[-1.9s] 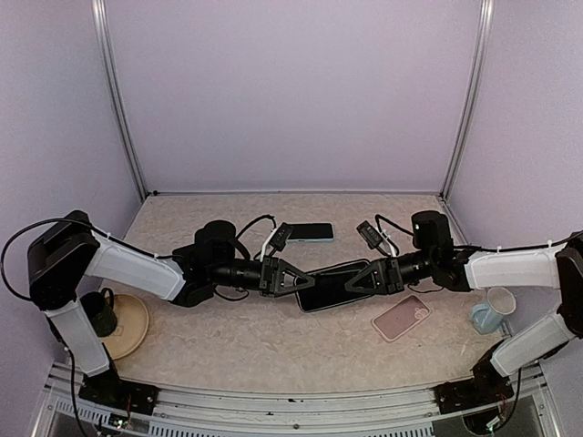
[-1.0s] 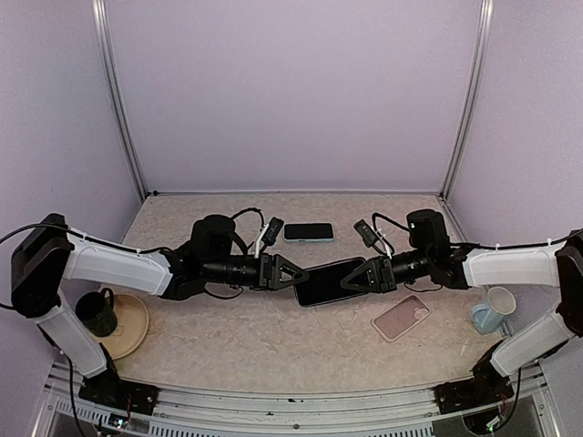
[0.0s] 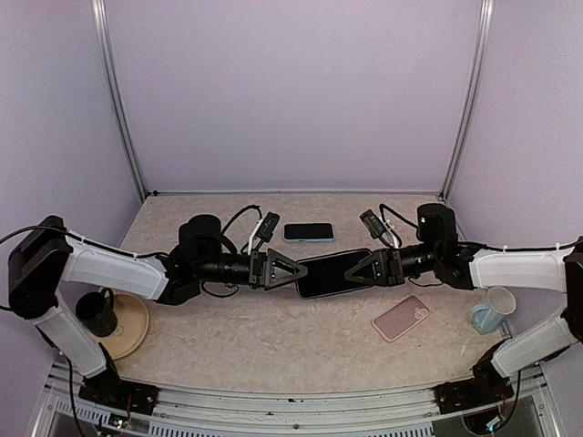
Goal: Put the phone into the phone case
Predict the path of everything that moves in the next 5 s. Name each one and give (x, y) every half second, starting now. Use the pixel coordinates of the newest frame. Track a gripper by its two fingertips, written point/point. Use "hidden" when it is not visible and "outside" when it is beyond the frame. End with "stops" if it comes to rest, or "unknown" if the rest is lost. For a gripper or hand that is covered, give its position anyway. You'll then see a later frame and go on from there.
phone in black case: (335, 273) (335, 274) (335, 275) (336, 275) (336, 264) (336, 262) (335, 264) (335, 267) (337, 276) (337, 283) (335, 286)
robot's left gripper: (301, 275)/(306, 272) (306, 280)/(309, 279) (307, 281)/(308, 281) (306, 283)/(310, 280) (309, 287)/(313, 284) (311, 288)/(313, 286) (309, 286)/(311, 284) (308, 287)/(310, 285) (300, 276)/(306, 273) (302, 274)/(306, 271) (301, 277)/(303, 277)
robot's right gripper: (346, 275)/(346, 274) (347, 275)/(346, 275) (348, 276)/(347, 276) (347, 276)/(347, 276) (348, 266)/(348, 266) (348, 265)/(348, 264) (347, 268)/(347, 267) (346, 269)/(346, 268) (347, 278)/(347, 277) (347, 282)/(347, 282) (346, 288)/(345, 288)

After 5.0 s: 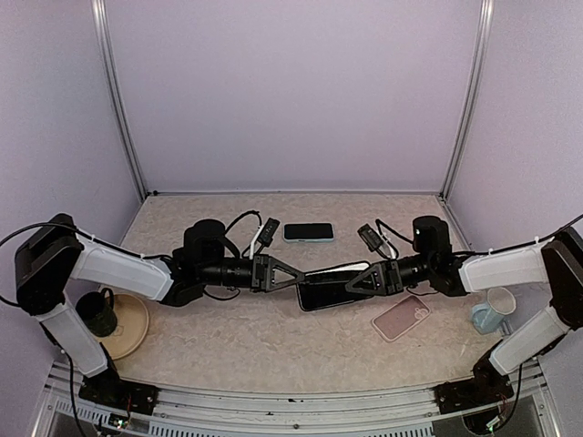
phone in black case: (335, 286) (332, 289) (332, 290) (330, 290) (322, 281) (315, 273) (308, 266) (310, 259) stops
robot's left gripper: (301, 277)/(303, 276) (297, 279)/(299, 279) (291, 265)/(300, 264) (287, 266)/(304, 268) (282, 260)/(301, 261) (271, 264)/(292, 263) (266, 269)/(287, 267) stops
robot's right gripper: (346, 288)/(345, 288) (343, 289)/(343, 289) (341, 292)/(341, 292) (339, 293)/(339, 294) (329, 283)/(330, 284) (320, 274)/(321, 276) (311, 265)/(312, 267) (315, 257)/(317, 259) (314, 257)/(318, 263) (316, 257)/(322, 265) (319, 255)/(327, 263)

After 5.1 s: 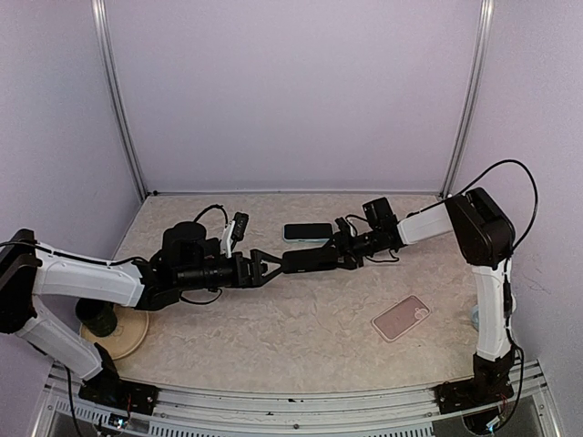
pink phone case: (401, 318) (401, 318) (401, 318) (401, 318) (401, 318) (401, 318) (400, 318) (399, 319) (396, 320) (389, 307) (374, 299)
robot's left gripper: (267, 267)/(286, 264) (267, 267)/(286, 264) (267, 269)/(285, 267) (269, 277)/(288, 274) (272, 279)/(290, 277) (273, 279)/(291, 278) (273, 280)/(291, 279) (273, 281)/(291, 279) (274, 281)/(292, 280) (273, 280)/(291, 279) (252, 266)/(274, 260)
robot's right gripper: (320, 254)/(328, 263) (326, 251)/(336, 260) (334, 247)/(348, 257) (358, 261)/(377, 269) (385, 270)/(407, 274) (403, 284)/(422, 287) (410, 295)/(425, 297) (412, 300)/(423, 302) (413, 301)/(419, 302) (413, 303)/(413, 303) (400, 298)/(401, 298)

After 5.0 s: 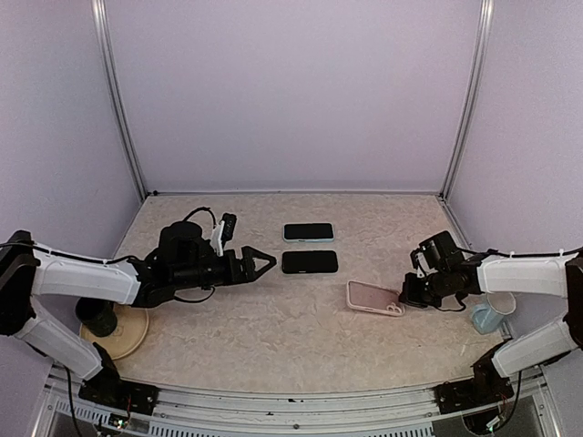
pink phone case: (375, 299) (338, 305) (332, 304) stops
bare black phone: hidden (197, 251) (197, 251) (197, 251) (197, 251) (197, 251) (197, 251) (204, 258) (214, 267) (223, 276) (226, 284)
robot's left gripper: (252, 266)/(274, 260) (205, 239)/(232, 227) (164, 230)/(188, 211) (166, 243)/(188, 222) (164, 235)/(187, 214) (175, 241)/(197, 221) (178, 245)/(201, 227) (189, 244)/(212, 228) (195, 252)/(218, 237) (216, 265)/(241, 253) (224, 273)/(250, 265)
robot's right gripper: (400, 298)/(401, 298) (365, 299)/(367, 300) (356, 296)/(362, 297) (348, 293)/(370, 296) (349, 287)/(375, 289) (353, 286)/(379, 288) (353, 288)/(380, 289) (353, 290)/(380, 291) (351, 290)/(380, 290) (349, 286)/(377, 286) (347, 286)/(377, 284)

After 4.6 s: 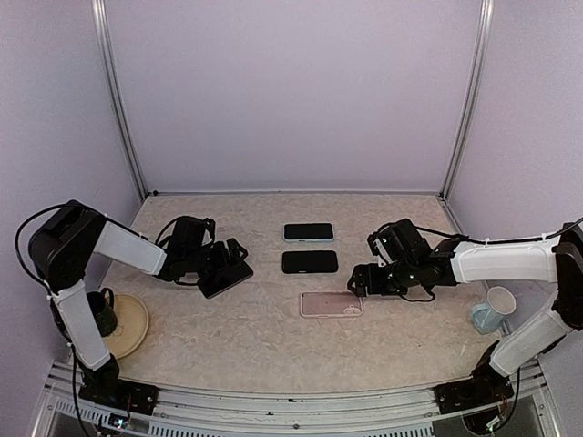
bare black phone: (225, 278) (227, 286) (228, 295) (230, 301) (234, 303) (238, 304) (240, 304) (241, 305) (242, 306) (244, 312) (246, 319)
robot's left gripper: (220, 267)/(246, 256) (225, 275)/(253, 269) (231, 283)/(259, 281) (205, 293)/(237, 288) (214, 303)/(246, 301) (222, 301)/(255, 304) (226, 300)/(258, 308) (230, 301)/(257, 310) (231, 301)/(257, 310) (231, 308)/(256, 316) (240, 313)/(263, 323)
robot's right gripper: (348, 286)/(377, 286) (346, 285)/(376, 283) (344, 288)/(374, 285) (343, 288)/(374, 285) (343, 288)/(374, 285) (343, 288)/(373, 286) (343, 289)/(373, 286) (342, 290)/(372, 286) (337, 284)/(368, 281) (321, 285)/(349, 283) (303, 288)/(327, 288)

